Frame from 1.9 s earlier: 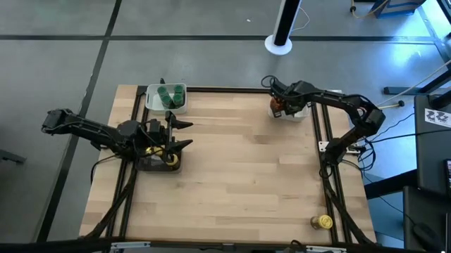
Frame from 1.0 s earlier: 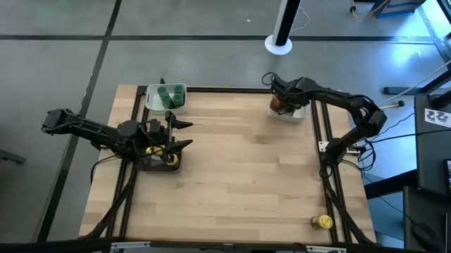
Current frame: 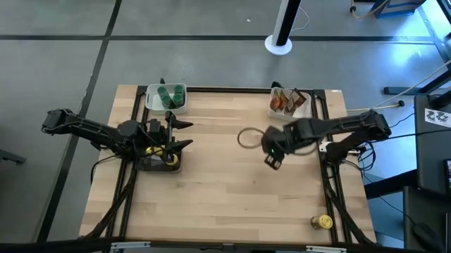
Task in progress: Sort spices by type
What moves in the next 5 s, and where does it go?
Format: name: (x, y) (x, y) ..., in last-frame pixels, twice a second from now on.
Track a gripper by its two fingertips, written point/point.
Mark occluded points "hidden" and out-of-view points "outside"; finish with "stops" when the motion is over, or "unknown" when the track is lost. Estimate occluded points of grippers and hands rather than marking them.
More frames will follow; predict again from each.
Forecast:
robot's right gripper: (273, 153)/(278, 145) (266, 165)/(271, 157) (271, 173)/(281, 157) (288, 194)/(297, 176) (281, 211)/(290, 194) (298, 217)/(308, 199) (314, 227)/(321, 206) (321, 233)/(325, 211) (323, 232)/(326, 211) (322, 230)/(323, 212) (317, 226)/(320, 216)

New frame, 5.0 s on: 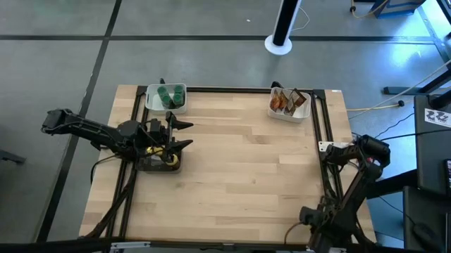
spice jar with yellow lid: hidden hidden hidden (249, 179) (242, 171) (239, 171) hidden hidden hidden hidden (237, 180)
robot's left gripper: (193, 125)/(193, 140) (194, 126)/(194, 141) (197, 131)/(197, 146) (206, 139)/(207, 152) (223, 158)/(222, 162) (233, 170)/(233, 171) (234, 169)/(234, 170) (229, 168)/(229, 169) (225, 167)/(225, 168) (228, 165)/(228, 169) (237, 160)/(235, 176)
robot's right gripper: (317, 226)/(320, 216) (293, 216)/(297, 206) (267, 197)/(271, 187) (252, 183)/(257, 174) (245, 177)/(250, 167) (242, 176)/(247, 166) (234, 176)/(238, 166) (233, 179)/(237, 168) (231, 183)/(235, 170) (234, 184)/(238, 167) (258, 177)/(265, 160)

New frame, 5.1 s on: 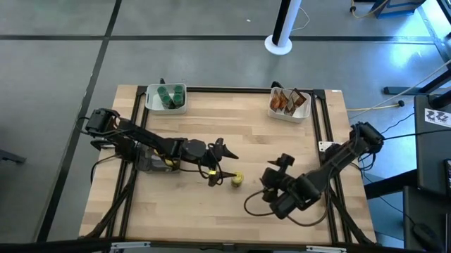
spice jar with yellow lid: (237, 180) (237, 180) (237, 180) (237, 180) (235, 179) (226, 173) (199, 160) (167, 158) (159, 162) stops
robot's left gripper: (239, 159)/(237, 175) (239, 165)/(237, 182) (242, 167)/(241, 183) (240, 168)/(239, 184) (240, 172)/(239, 182) (232, 166)/(232, 176) (202, 151)/(203, 163) (167, 152)/(170, 163) (159, 157)/(163, 167) stops
robot's right gripper: (260, 177)/(268, 161) (268, 170)/(277, 157) stops

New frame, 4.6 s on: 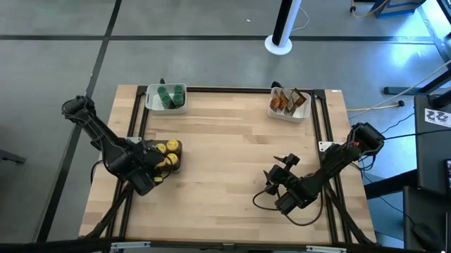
robot's left gripper: (159, 156)/(163, 165) (161, 157)/(165, 167) (160, 156)/(165, 168) (161, 154)/(166, 167) (195, 157)/(195, 169) (206, 144)/(206, 147) (198, 140)/(198, 140) (185, 139)/(185, 139) (182, 138)/(182, 138) (178, 140)/(178, 140) (179, 142)/(179, 142)
robot's right gripper: (264, 170)/(274, 157) (264, 170)/(274, 157) (264, 171)/(274, 158) (262, 172)/(272, 159) (253, 172)/(261, 158) (249, 158)/(253, 146) (255, 143)/(255, 142) (272, 140)/(272, 139) (282, 137)/(283, 136) stops

